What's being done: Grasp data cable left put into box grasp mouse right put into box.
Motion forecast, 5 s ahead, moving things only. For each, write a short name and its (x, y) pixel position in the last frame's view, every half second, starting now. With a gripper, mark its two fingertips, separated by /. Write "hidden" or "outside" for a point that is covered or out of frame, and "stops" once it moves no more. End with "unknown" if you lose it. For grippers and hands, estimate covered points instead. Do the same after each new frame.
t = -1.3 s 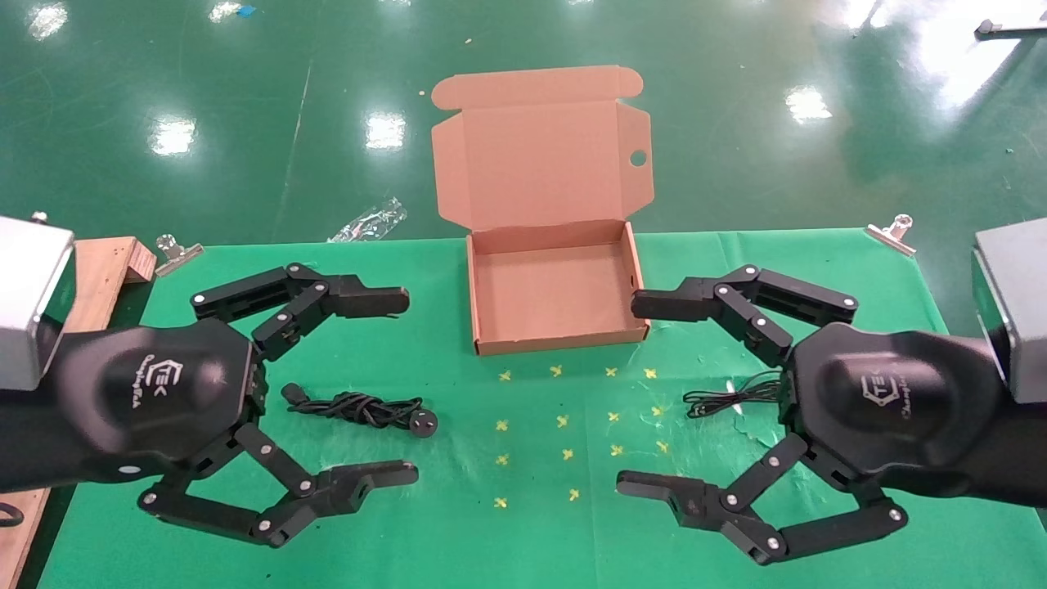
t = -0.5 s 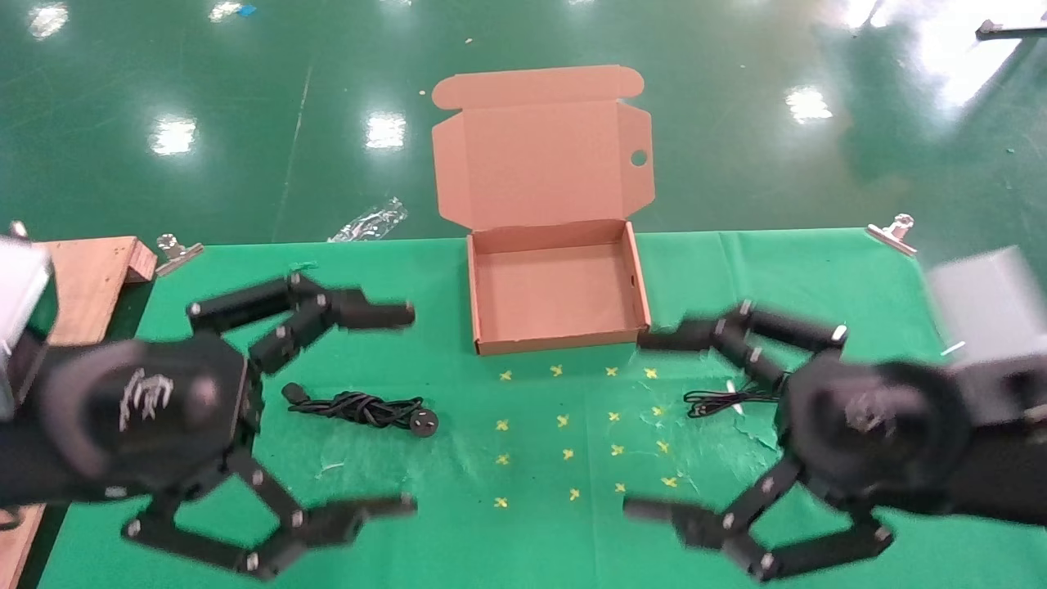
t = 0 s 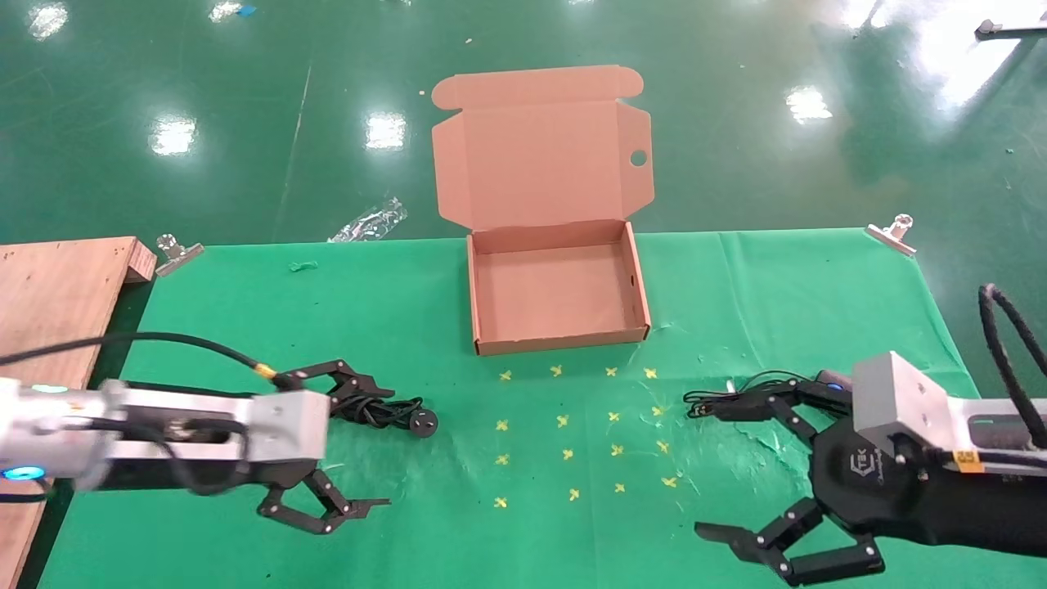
bundled black cable: (362, 411) (362, 411) (362, 411) (362, 411) (362, 411) (362, 411) (362, 411) (362, 411) (362, 408) (363, 406) (375, 357)
black wired mouse: (849, 399) (849, 399) (849, 399) (849, 399) (849, 399) (849, 399) (849, 399) (849, 399) (849, 399) (851, 401) (819, 373)
robot's left gripper: (376, 495)/(383, 413) (363, 451)/(370, 385) (355, 439)/(363, 377) (355, 439)/(362, 376) (355, 439)/(362, 376) (355, 439)/(362, 376) (355, 439)/(362, 376) (356, 437)/(363, 378) (360, 428)/(365, 387) (363, 416)/(365, 398) (397, 364)/(398, 353)
robot's right gripper: (713, 509)/(726, 416) (731, 516)/(749, 429) (743, 525)/(762, 440) (778, 532)/(798, 456) (785, 473)/(806, 409) (773, 426)/(795, 369) (762, 412)/(785, 359) (762, 410)/(784, 360) (761, 403)/(777, 366) (762, 392)/(769, 376) (776, 330)/(778, 325)

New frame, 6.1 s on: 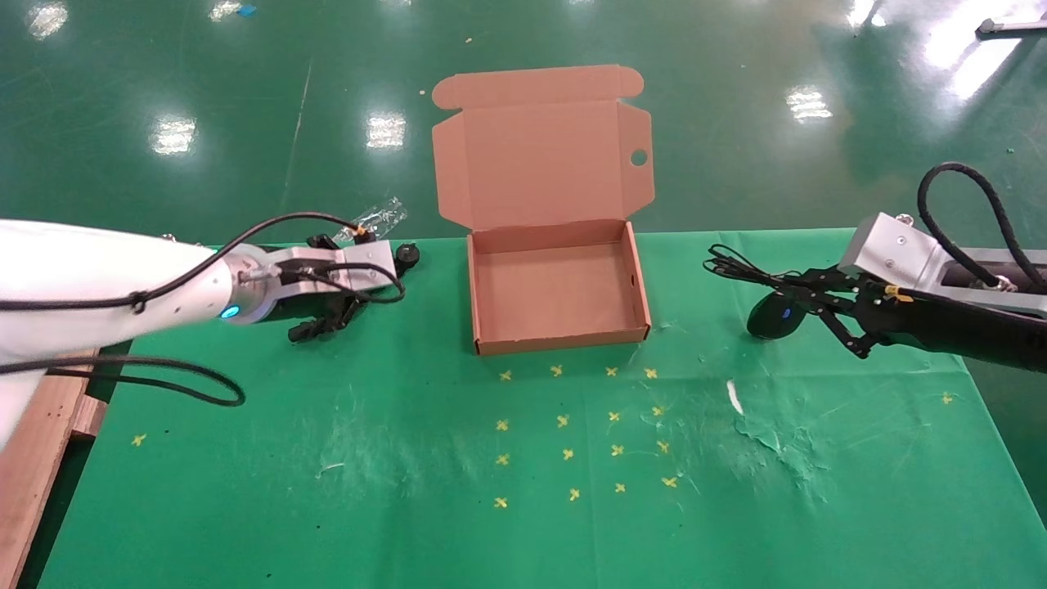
bundled black cable: (355, 291) (355, 291) (355, 291) (354, 290) (353, 290) (371, 244) (563, 283) (573, 255) (556, 299) stops
black wired mouse: (779, 313) (782, 314) (782, 314) (780, 313) (779, 313) (761, 309) (777, 263) (788, 252) (721, 223) (657, 247) (592, 272)
robot's left gripper: (370, 288)/(369, 285) (358, 294)/(355, 279) (357, 316)/(347, 281) (354, 319)/(342, 282) (350, 309)/(343, 288) (379, 262)/(375, 248) (509, 273)/(507, 256) (539, 272)/(538, 256) (477, 247)/(472, 222) (358, 210)/(336, 166) (356, 216)/(328, 160)
robot's right gripper: (807, 284)/(809, 281) (817, 286)/(819, 282) (823, 281)/(825, 277) (824, 277)/(826, 273) (821, 273)/(823, 269) (826, 248)/(828, 244) (836, 206)/(838, 201) (846, 172)/(848, 168) (768, 152)/(769, 147) (609, 212)/(609, 208) (589, 254)/(589, 251)

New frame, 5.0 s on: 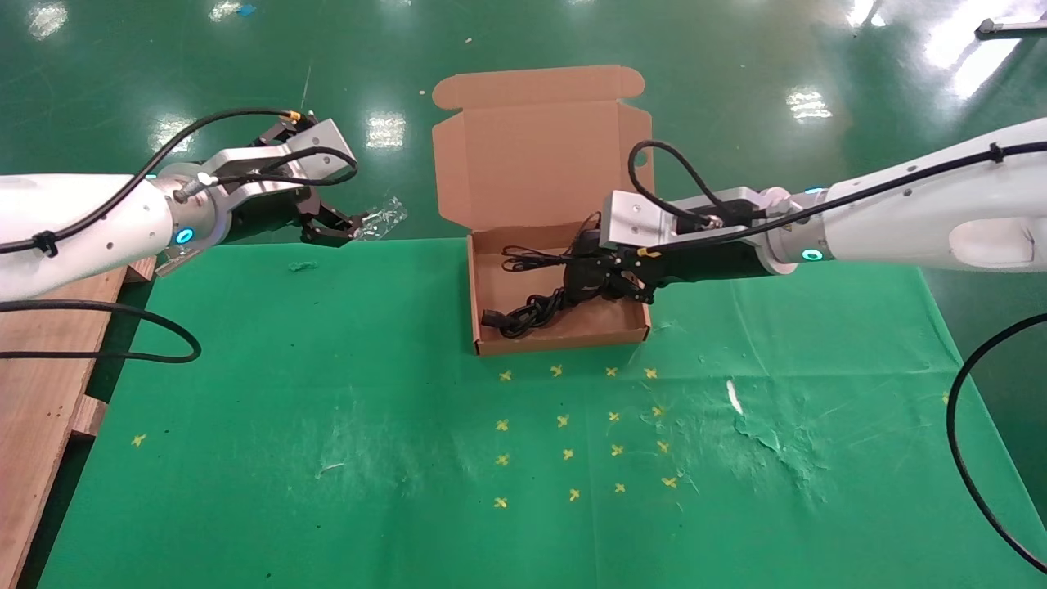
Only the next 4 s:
black wired mouse: (592, 272) (596, 284) (600, 301) stops
robot's left gripper: (356, 216)/(328, 160) (356, 217)/(327, 158) (357, 218)/(328, 159) (357, 218)/(327, 159) (364, 236)/(334, 178) (395, 295)/(366, 238) (424, 342)/(398, 278) (433, 392)/(414, 304) (397, 464)/(395, 327)
robot's right gripper: (589, 254)/(589, 251) (590, 261)/(591, 254) (586, 267)/(590, 243) (586, 282)/(602, 228) (602, 308)/(627, 230) (628, 368)/(649, 265) (654, 450)/(663, 315) stops

